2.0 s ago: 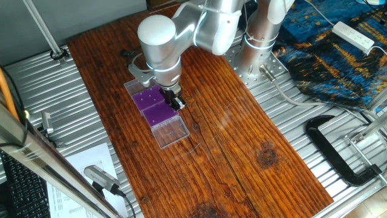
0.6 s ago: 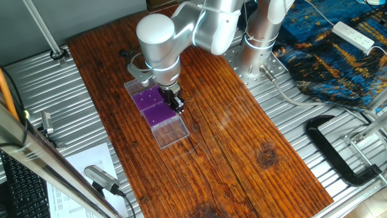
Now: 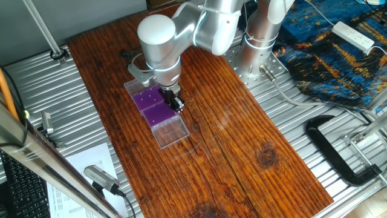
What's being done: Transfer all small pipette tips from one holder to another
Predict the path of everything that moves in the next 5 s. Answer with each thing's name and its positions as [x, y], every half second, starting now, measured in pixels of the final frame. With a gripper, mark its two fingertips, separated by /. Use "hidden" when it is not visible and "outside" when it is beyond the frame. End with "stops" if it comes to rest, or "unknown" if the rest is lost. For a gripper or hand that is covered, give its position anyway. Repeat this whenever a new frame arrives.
small clear pipette tip: [174, 111] [174, 111] [174, 111] [174, 111] [174, 111] [174, 111] [170, 107] [166, 103] [159, 97] [153, 93] [151, 95]
gripper: [175, 112]/[172, 109] [176, 112]/[172, 109] [176, 112]/[172, 109] [176, 112]/[172, 109] [175, 112]/[173, 110] [174, 110]/[174, 110] [173, 107]/[172, 107] [166, 100]/[166, 100] [157, 94]/[157, 94] [153, 91]/[153, 91] [149, 94]/[149, 94]

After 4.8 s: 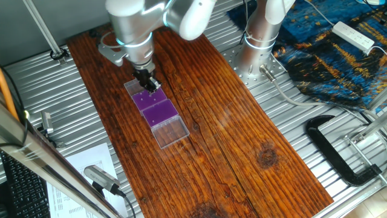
small clear pipette tip: [151, 94] [151, 96] [152, 96] [155, 92] [156, 91] [156, 91] [156, 91] stops
gripper: [150, 93]/[150, 92] [150, 94]/[150, 94] [151, 94]/[150, 94] [154, 90]/[154, 90] [157, 89]/[157, 88] [155, 90]/[155, 90] [155, 90]/[155, 89] [157, 90]/[156, 89] stops

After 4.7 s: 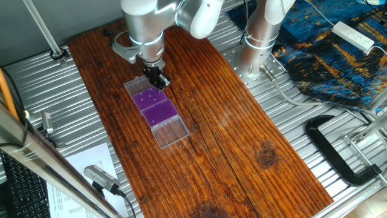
gripper: [159, 90]/[158, 90] [159, 91]/[158, 91] [159, 92]/[156, 90] [156, 99]/[152, 96] [151, 111]/[147, 109] [147, 121]/[143, 118] [149, 123]/[146, 120] [149, 120]/[148, 119] [154, 122]/[150, 119] stops

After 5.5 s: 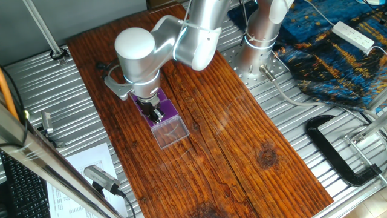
small clear pipette tip: [153, 121] [153, 121] [153, 121] [152, 120] [151, 119] [148, 111] [146, 108] [145, 105] [144, 102] stops
gripper: [153, 121]/[152, 120] [154, 123]/[151, 120] [153, 121]/[152, 121] [152, 120]/[152, 120] [150, 117]/[150, 116] [146, 108]/[146, 108] [144, 102]/[144, 102] stops

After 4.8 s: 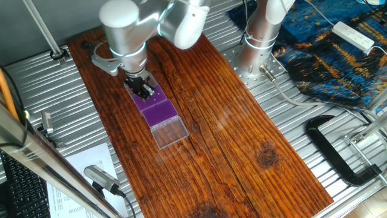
gripper: [143, 99]/[142, 99] [142, 100]/[142, 99] [143, 99]/[143, 99] [143, 100]/[142, 100] [142, 100]/[142, 100] [142, 101]/[142, 101] [143, 102]/[142, 102] [144, 103]/[141, 102] [145, 104]/[141, 101] [144, 100]/[143, 100] [149, 94]/[149, 94]

